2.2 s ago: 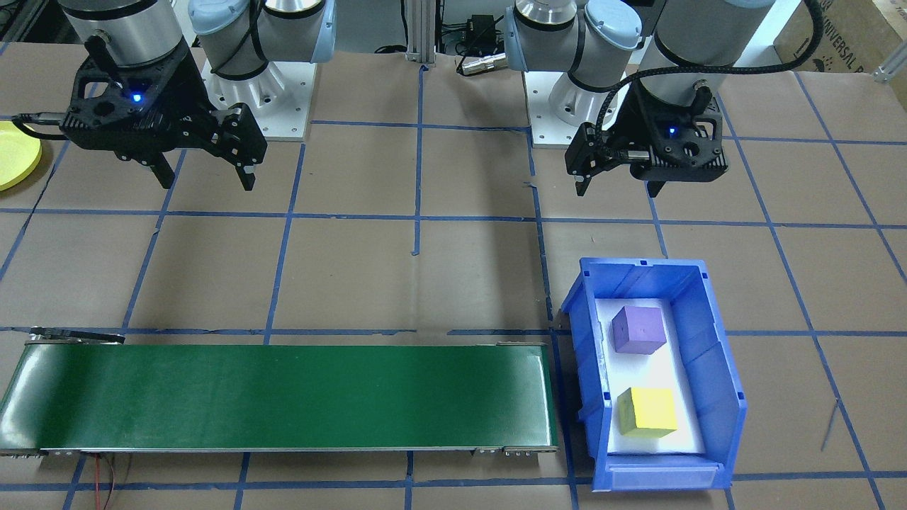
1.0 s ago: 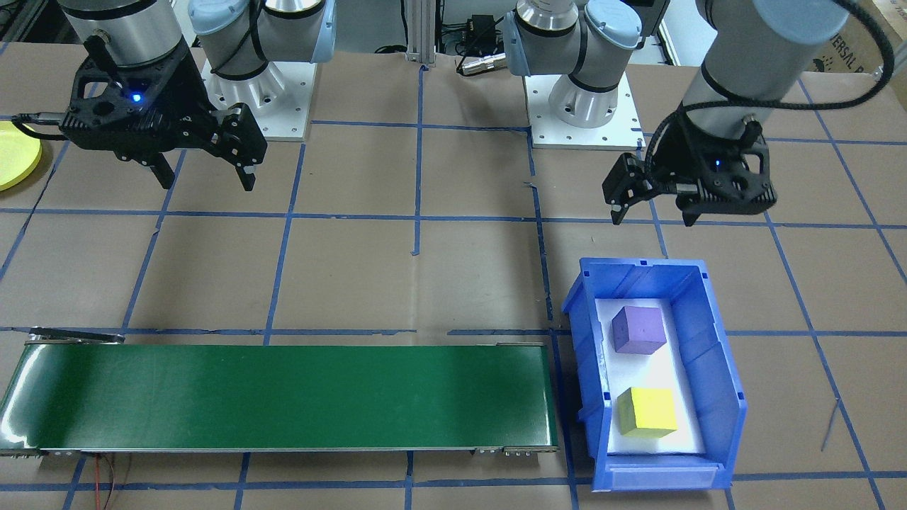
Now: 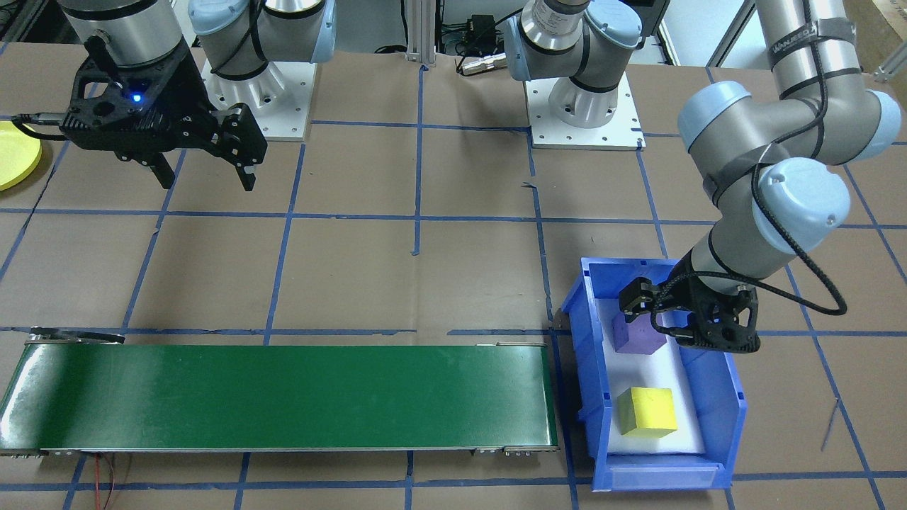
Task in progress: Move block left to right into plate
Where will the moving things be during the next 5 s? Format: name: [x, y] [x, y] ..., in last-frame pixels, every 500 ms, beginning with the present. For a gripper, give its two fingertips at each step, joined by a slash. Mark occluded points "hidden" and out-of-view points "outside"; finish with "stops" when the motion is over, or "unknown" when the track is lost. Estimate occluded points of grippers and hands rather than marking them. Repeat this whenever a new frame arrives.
purple block: [639, 329] [639, 329] [640, 328] [646, 319] [643, 312] [581, 312] [527, 319] [505, 352] [484, 385] [460, 394] [436, 394]
right gripper: [628, 323]/[686, 337] [620, 329]/[676, 341] [613, 334]/[668, 343] [622, 324]/[677, 329] [622, 316]/[676, 317] [558, 313]/[614, 311] [504, 317]/[561, 313] [486, 345]/[541, 344] [468, 373]/[520, 375] [518, 387]/[576, 389] [593, 396]/[660, 395]

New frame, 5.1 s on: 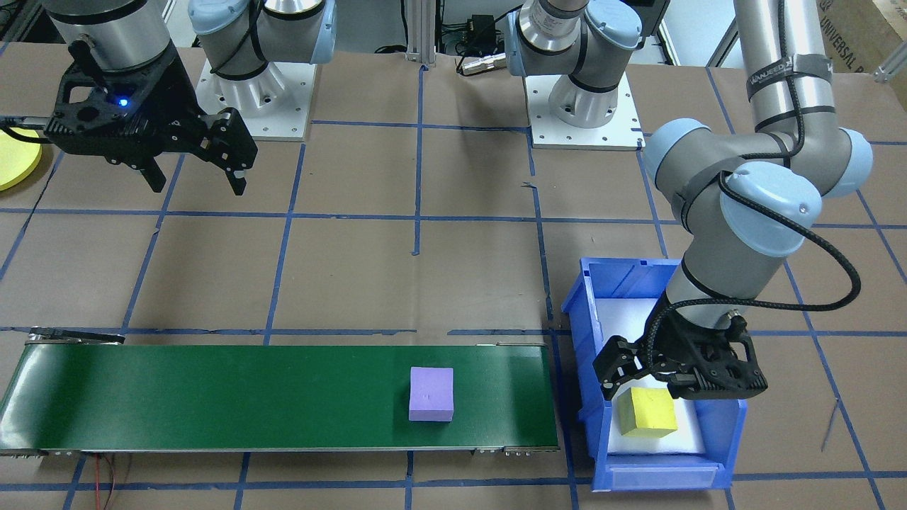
purple block: [431, 394] [408, 394] [386, 394] [364, 394] [342, 394] [320, 394] [298, 394] [276, 394] [254, 394] [232, 394] [209, 394]
left gripper: [159, 191]/[240, 194] [100, 258]/[183, 260] [74, 310]/[149, 306] [52, 361]/[117, 351] [53, 364]/[117, 355] [55, 365]/[118, 356] [57, 367]/[119, 358] [59, 368]/[121, 360] stops
right gripper: [608, 398]/[677, 397] [621, 406]/[684, 407] [621, 408]/[682, 412] [621, 409]/[679, 416] [623, 408]/[681, 416] [625, 407]/[682, 415] [628, 405]/[684, 414] [627, 406]/[683, 415] [626, 408]/[681, 415] [625, 409]/[679, 416] [643, 408]/[698, 405]

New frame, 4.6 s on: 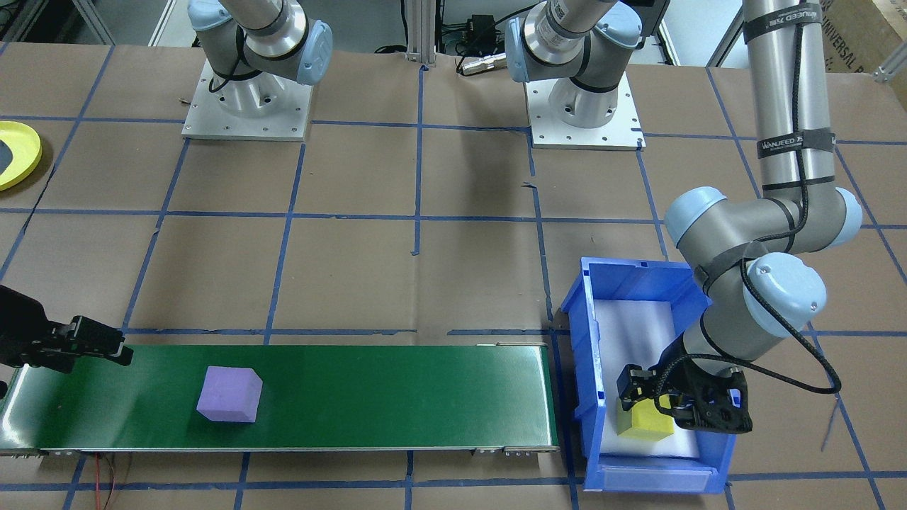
purple block: [230, 394] [206, 394] [185, 394] [164, 394] [143, 395] [123, 396] [102, 397] [87, 394] hidden hidden hidden
yellow block: [645, 415] [665, 416] [591, 403] [506, 389] [485, 391] [465, 394] [446, 396] [421, 397] [401, 397] [381, 398] [361, 398]
left gripper: [65, 371]/[126, 363] [65, 371]/[126, 363] [65, 374]/[125, 369] [65, 377]/[123, 377] [68, 383]/[126, 382] [71, 390]/[129, 388] [74, 396]/[132, 393] [59, 397]/[115, 395] outside outside outside
right gripper: [625, 409]/[679, 417] [646, 408]/[701, 404] [572, 392]/[626, 391] [488, 375]/[540, 377] [513, 367]/[570, 370] [542, 359]/[604, 362] [570, 352]/[638, 355] [619, 342]/[681, 348] [630, 337]/[690, 346] [632, 333]/[692, 344] [634, 331]/[694, 343]

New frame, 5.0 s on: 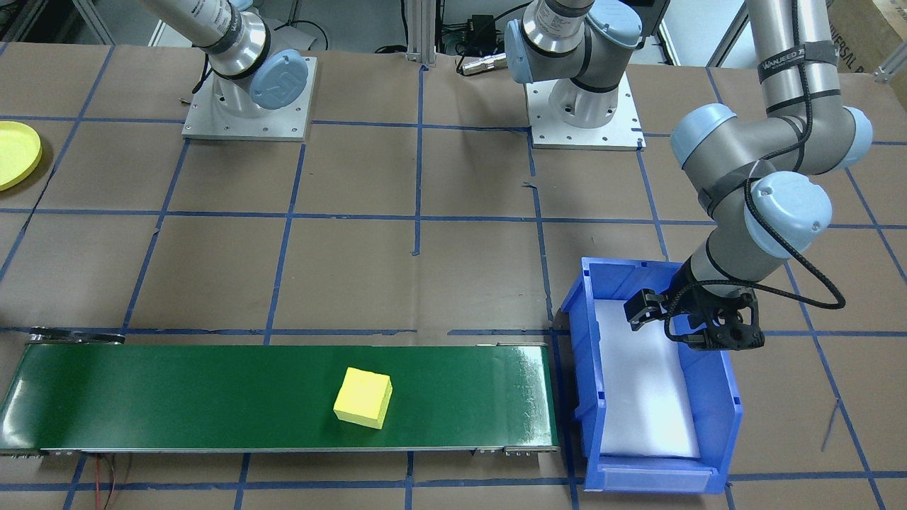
yellow block: [363, 398] [335, 398] [308, 398] [284, 398] [261, 398] [238, 398] [214, 398] [189, 398] [168, 398] [147, 398] [127, 398]
left gripper: outside outside outside outside outside outside [63, 380]/[121, 380] [64, 382]/[122, 383] [72, 389]/[128, 391] [79, 396]/[134, 399] [85, 402]/[139, 407]
right gripper: [633, 330]/[693, 343] [642, 340]/[702, 351] [648, 357]/[711, 368] [650, 388]/[719, 398] [651, 408]/[724, 420] [653, 416]/[724, 429] [656, 422]/[725, 436] [662, 421]/[727, 433] [665, 420]/[732, 432] [669, 419]/[736, 432] [672, 418]/[740, 431]

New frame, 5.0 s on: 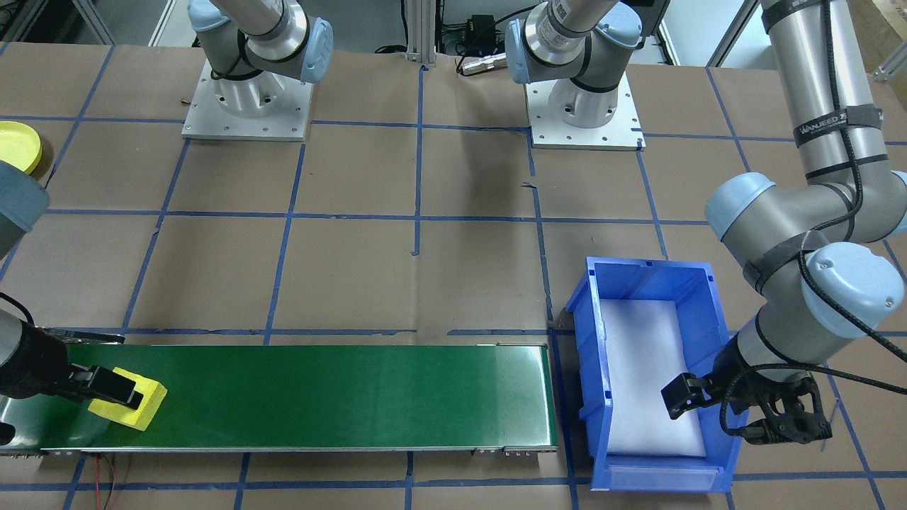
yellow block: [128, 398] [118, 401] [109, 404] [82, 392] [44, 371] hidden hidden [4, 146] stops
left gripper: [85, 402]/[139, 407] [83, 403]/[138, 408] [80, 403]/[137, 410] [56, 392]/[113, 397] [17, 371]/[74, 374] outside outside outside outside outside outside
right gripper: [672, 418]/[740, 431] [675, 417]/[743, 430] [679, 416]/[747, 430] [686, 411]/[757, 421] [688, 394]/[765, 396] [632, 314]/[709, 317] [575, 233]/[653, 238] [565, 207]/[643, 212] [572, 209]/[650, 213] stops

